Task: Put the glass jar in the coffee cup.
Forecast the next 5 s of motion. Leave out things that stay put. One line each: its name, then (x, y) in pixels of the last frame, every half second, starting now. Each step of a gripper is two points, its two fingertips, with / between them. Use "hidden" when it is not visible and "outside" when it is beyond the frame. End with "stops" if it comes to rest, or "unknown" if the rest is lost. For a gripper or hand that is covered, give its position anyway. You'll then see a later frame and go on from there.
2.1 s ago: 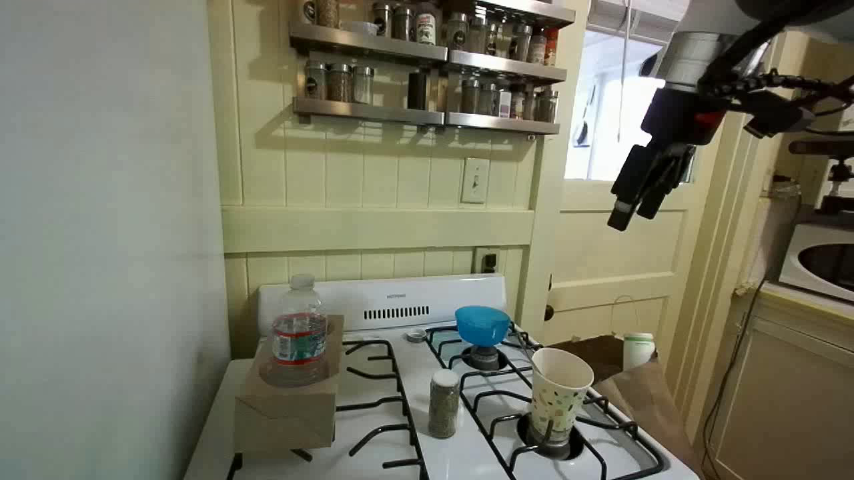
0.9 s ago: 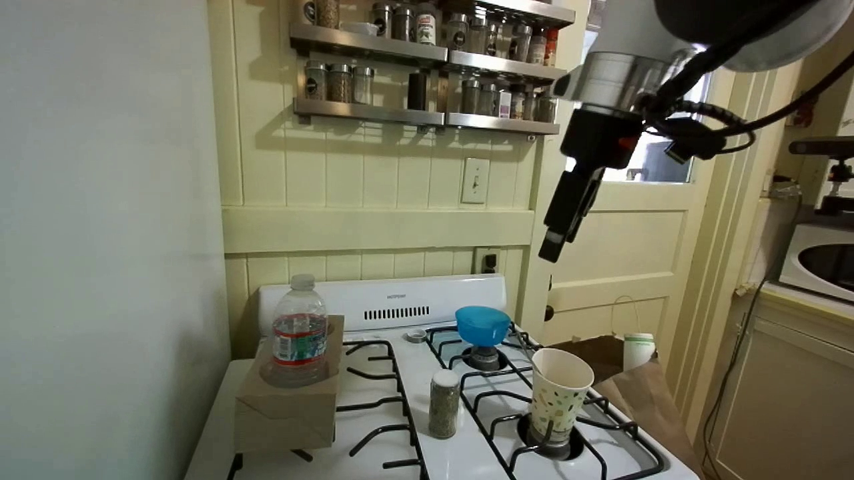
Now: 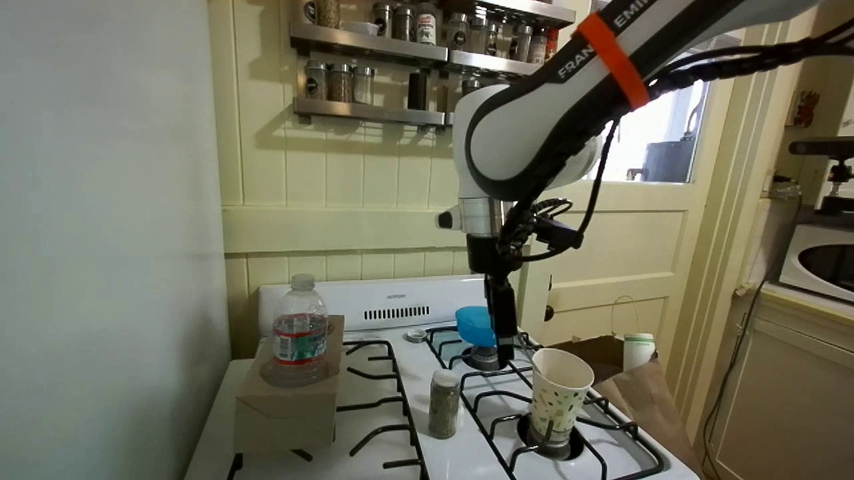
gripper: (497, 328)/(506, 356) (477, 323)/(484, 351) (441, 354)/(447, 388) (429, 364)/(429, 398) (432, 370)/(430, 399) (453, 382)/(452, 411) (461, 376)/(456, 406) (463, 379)/(460, 398) (460, 390)/(460, 391) (457, 375)/(453, 399) (450, 350)/(441, 389)

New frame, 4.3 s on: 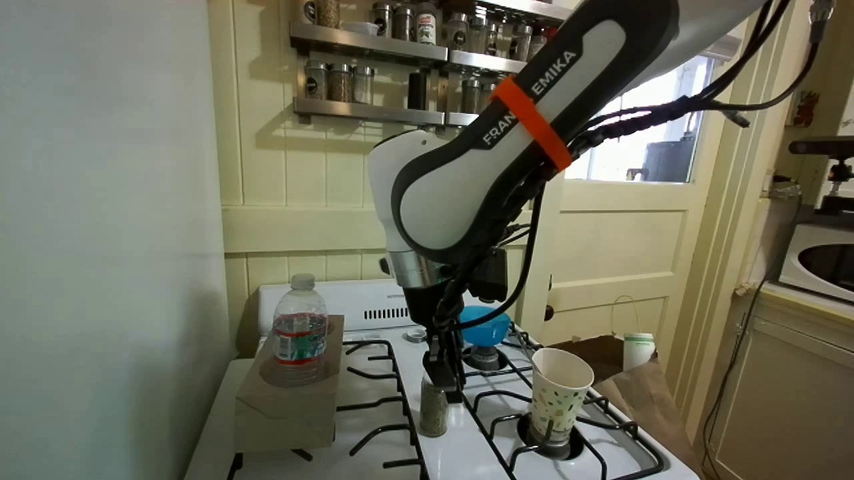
glass spice jar with white lid: (434, 403) (434, 403) (434, 403) (434, 403) (433, 399) (431, 394) (453, 362) (493, 299) (562, 289) (556, 318) (551, 347)
gripper: (458, 382)/(455, 398) (454, 356)/(446, 394) (446, 348)/(435, 386) (442, 355)/(431, 394) (440, 374)/(432, 405) (433, 383)/(427, 404) (446, 356)/(442, 377) (489, 277)/(483, 297) (566, 277)/(553, 299) (586, 308)/(573, 328) (555, 335)/(544, 353)

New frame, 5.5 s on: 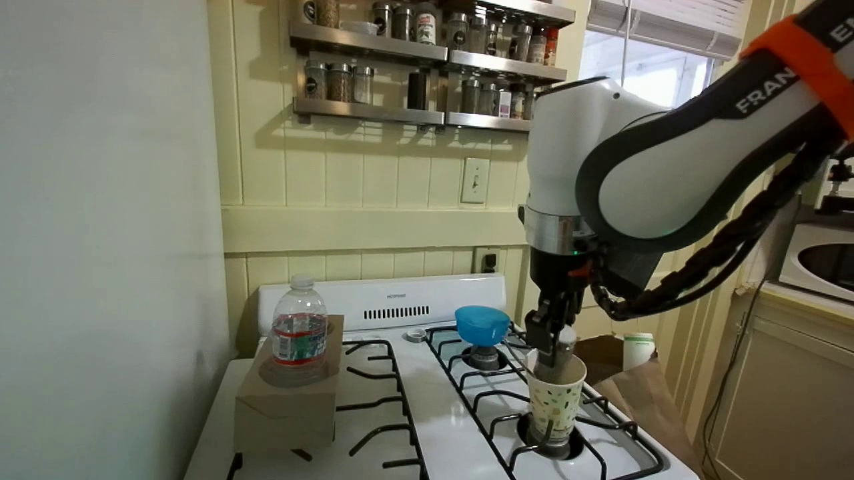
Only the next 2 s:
glass spice jar with white lid: (554, 357) (563, 376) (561, 383) (558, 387) (555, 390)
gripper: (559, 344)/(547, 362) (572, 365)/(560, 384) (568, 369)/(557, 387) (561, 365)/(546, 390) (530, 355)/(527, 361)

